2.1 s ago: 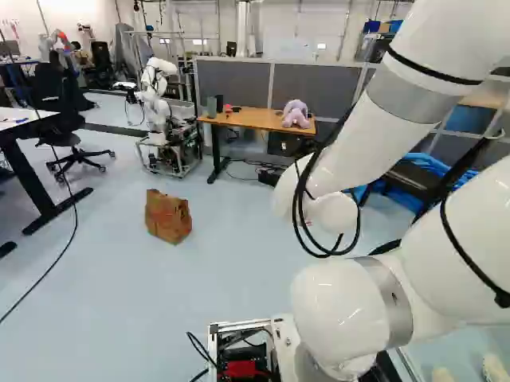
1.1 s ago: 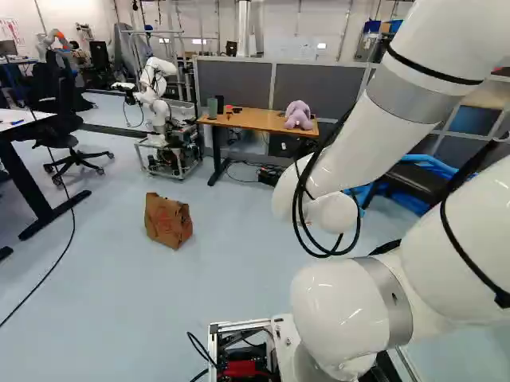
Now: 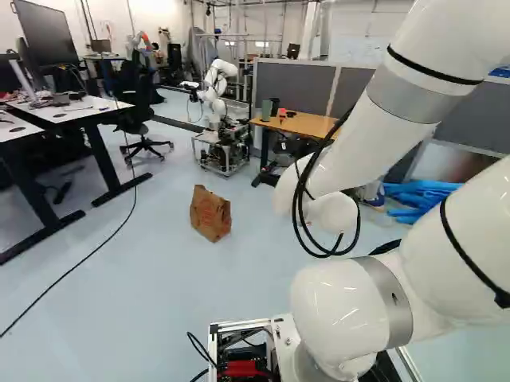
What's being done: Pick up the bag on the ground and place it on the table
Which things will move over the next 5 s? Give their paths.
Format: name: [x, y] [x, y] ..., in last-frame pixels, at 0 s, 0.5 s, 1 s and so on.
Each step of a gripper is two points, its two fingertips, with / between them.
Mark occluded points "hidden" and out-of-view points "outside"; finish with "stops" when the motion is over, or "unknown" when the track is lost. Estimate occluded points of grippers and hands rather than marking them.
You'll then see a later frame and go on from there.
brown paper bag: [210, 213] [235, 213] [247, 215] [253, 220] [256, 226] [258, 234] [261, 243] stops
robot's right gripper: [264, 171]/[298, 170] [264, 171]/[298, 170] [264, 171]/[298, 170] [264, 171]/[298, 170] [264, 171]/[298, 170] [264, 171]/[298, 170] [264, 171]/[298, 170] [263, 169]/[297, 168] [261, 166]/[294, 165] [259, 166]/[290, 165] [256, 172]/[284, 171]

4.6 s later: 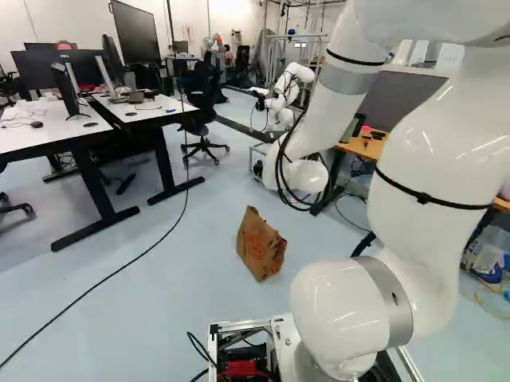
robot's right gripper: [258, 167]/[289, 167] [255, 173]/[284, 172] [253, 178]/[280, 177] [252, 184]/[278, 183] [252, 187]/[276, 186] [251, 192]/[274, 191] [250, 197]/[272, 196] [248, 202]/[270, 201] [247, 210]/[268, 209] [248, 221]/[269, 218] [250, 229]/[267, 220]

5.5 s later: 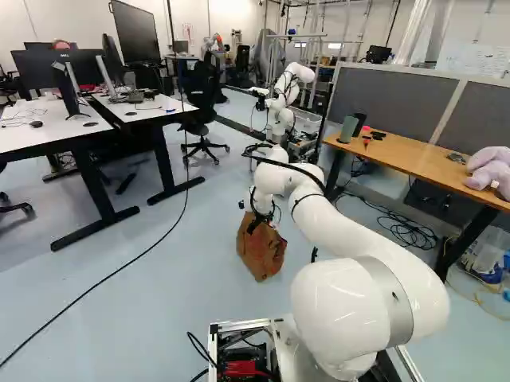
brown paper bag: [261, 244] [261, 244] [261, 245] [262, 245] [262, 245] [262, 243] [261, 240] [261, 238] [260, 235] [259, 233] [258, 229]
robot's right gripper: [251, 236]/[267, 224] [252, 240]/[268, 228] [257, 238]/[263, 233] [259, 236]/[260, 236] [259, 236]/[260, 236] [259, 235]/[259, 235] [259, 232]/[259, 232] [258, 229]/[259, 228] [258, 226]/[259, 226] [258, 224]/[258, 224] [256, 221]/[257, 221]

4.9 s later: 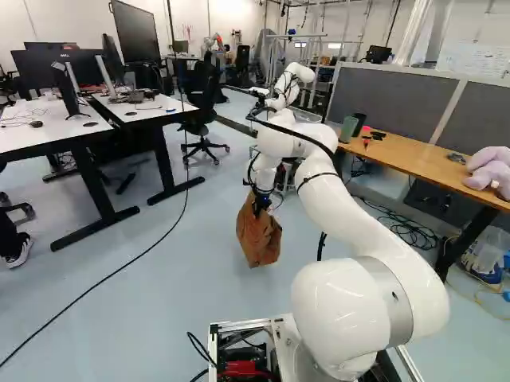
brown paper bag: [258, 230] [257, 227] [257, 222] [257, 217] [257, 211] [257, 202] [255, 193] [253, 185] [251, 178] [251, 172] [252, 168]
robot's right gripper: [257, 222]/[257, 222] [256, 218]/[256, 218] [255, 213]/[256, 213] [256, 208]/[256, 208] [256, 203]/[257, 203] [255, 194]/[256, 194] [254, 186]/[255, 187] [252, 178]/[253, 178] [249, 171]/[249, 171] [251, 163]/[252, 163] [251, 158]/[252, 158]

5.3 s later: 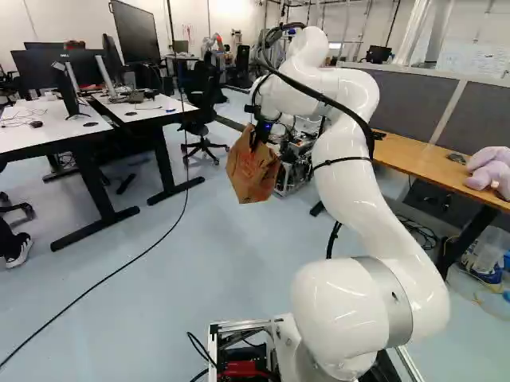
brown paper bag: [253, 166] [254, 162] [257, 158] [262, 154] [266, 149] [267, 144] [266, 137] [266, 131] [266, 124] [267, 116] [267, 110]
robot's right gripper: [251, 157]/[252, 157] [251, 154]/[252, 154] [253, 149]/[254, 149] [259, 144]/[259, 144] [263, 139]/[264, 139] [264, 131]/[264, 131] [264, 124]/[265, 124] [264, 117]/[265, 117] [265, 110]/[266, 110] [265, 103]/[266, 103] [265, 97]/[266, 97]

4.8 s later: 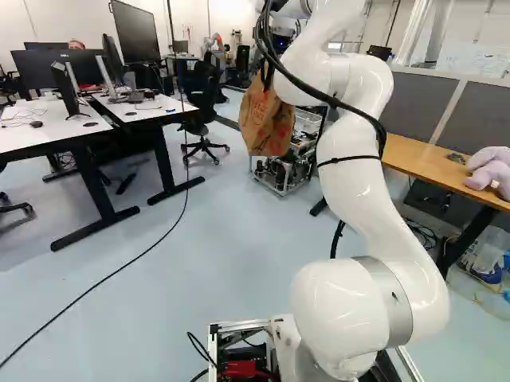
brown paper bag: [267, 112] [268, 106] [269, 101] stops
robot's right gripper: [265, 99]/[266, 99] [266, 93]/[267, 93] [268, 86]/[269, 86] stops

